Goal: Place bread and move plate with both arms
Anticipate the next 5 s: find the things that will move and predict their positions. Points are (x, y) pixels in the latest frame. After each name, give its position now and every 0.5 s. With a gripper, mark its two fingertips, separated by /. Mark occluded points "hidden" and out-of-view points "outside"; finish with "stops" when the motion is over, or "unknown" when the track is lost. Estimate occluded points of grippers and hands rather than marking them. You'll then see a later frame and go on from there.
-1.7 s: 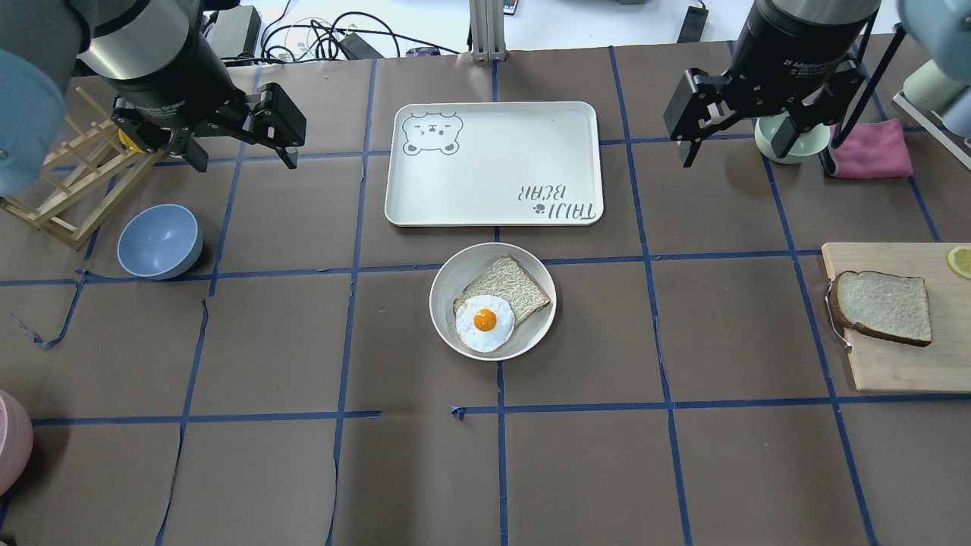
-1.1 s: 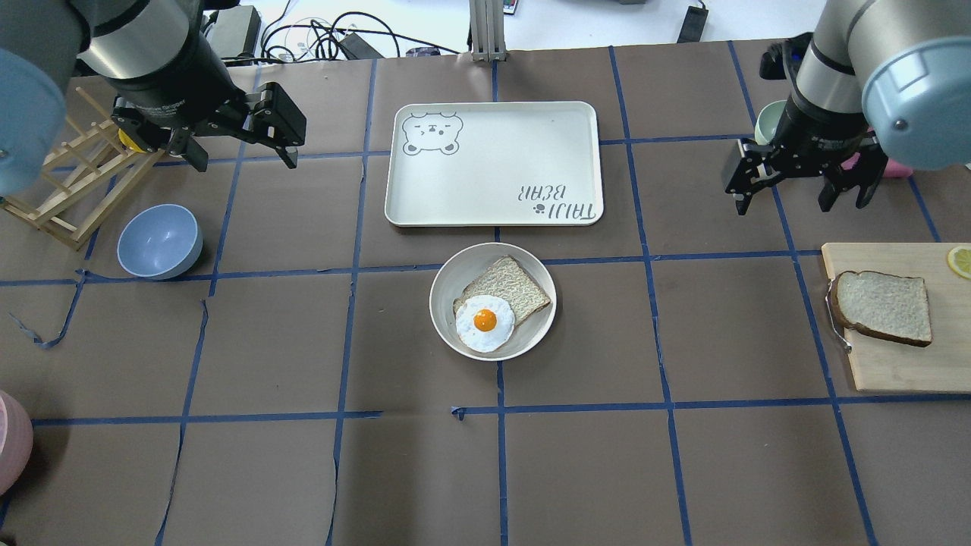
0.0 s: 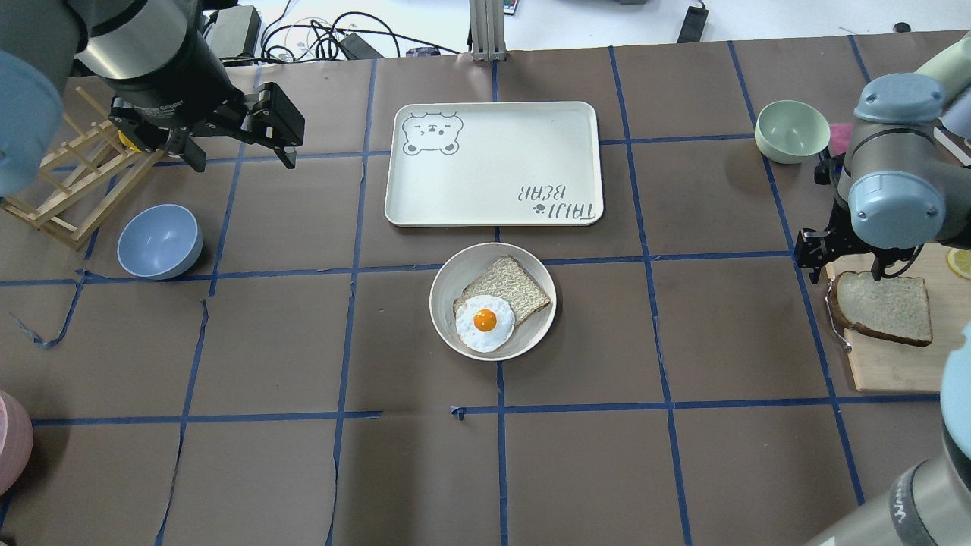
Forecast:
bread slice with dark crust: (881, 306) (883, 306) (890, 301) (877, 282) (827, 269) (691, 279) (578, 309) hidden hidden hidden (516, 291)
robot's right gripper: (816, 277)/(876, 274) (824, 301)/(867, 299) (841, 299)/(852, 298) (850, 281)/(856, 280) (819, 247)/(826, 247) (662, 251)/(669, 252) (513, 294)/(519, 295) (478, 281)/(484, 281) (481, 281)/(487, 280) (466, 294)/(491, 290) (460, 247)/(521, 241)

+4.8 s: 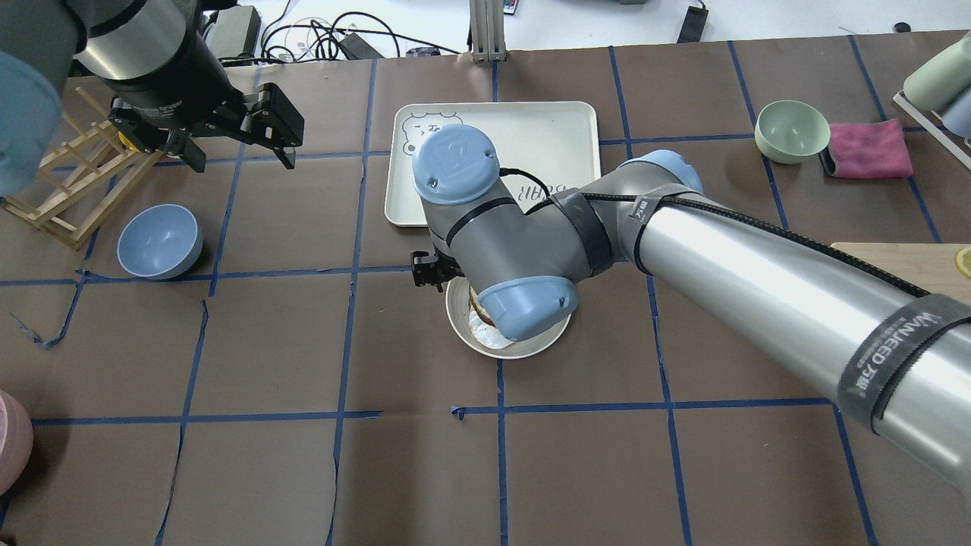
bread slice with dark crust: (516, 291) (516, 291) (517, 290) (517, 290) (517, 290) (513, 288) (509, 287) (511, 288) (504, 270) (498, 226) (495, 190)
round white plate: (508, 299) (508, 299) (508, 299) (508, 299) (508, 299) (505, 297) (501, 297) (503, 298) (497, 280) (490, 238) (488, 202)
fried egg: (498, 322) (498, 322) (498, 322) (498, 322) (498, 322) (495, 320) (492, 319) (493, 321) (486, 303) (482, 260) (480, 223)
robot's left gripper: (207, 166)/(289, 162) (222, 174)/(301, 171) (299, 204)/(366, 197) (385, 252)/(441, 244) (412, 286)/(461, 280) (420, 295)/(455, 292) (438, 306)/(445, 305) (443, 303)/(448, 303) (436, 284)/(438, 284) (431, 243)/(434, 242) (426, 203)/(428, 202)
robot's right gripper: (445, 282)/(500, 276) (516, 210)/(581, 205) (603, 154)/(681, 145) (650, 146)/(733, 134) (651, 162)/(732, 151) stops

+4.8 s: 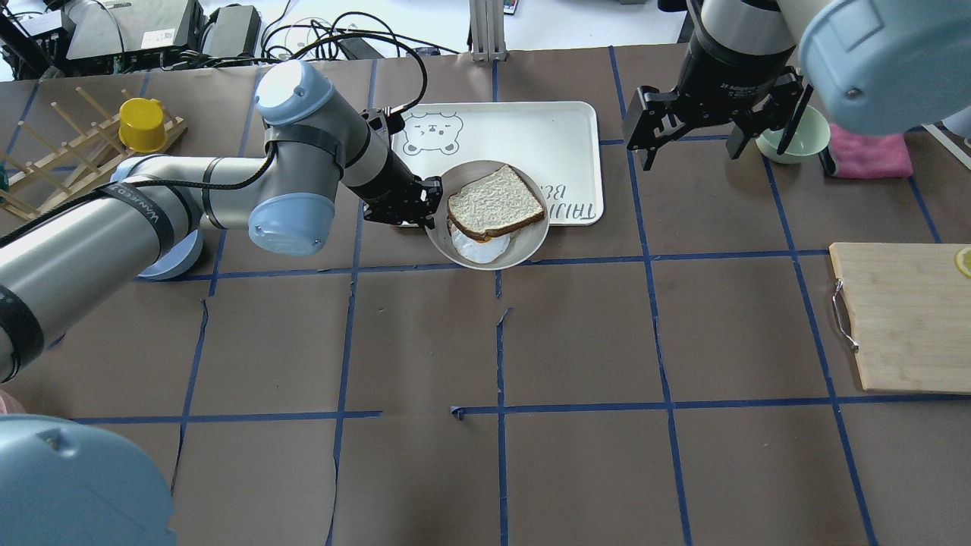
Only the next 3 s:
bread slice with dark crust: (495, 203) (495, 175) (495, 159) stops
round white plate: (487, 215) (488, 187) (490, 170) stops
fried egg: (479, 237) (482, 207) (483, 189) stops
robot's left gripper: (429, 224)/(431, 223) (431, 188)/(434, 187) (437, 179)/(439, 178) (417, 171)/(442, 162) (372, 175)/(426, 160) (316, 207)/(383, 197) (269, 225)/(346, 220)

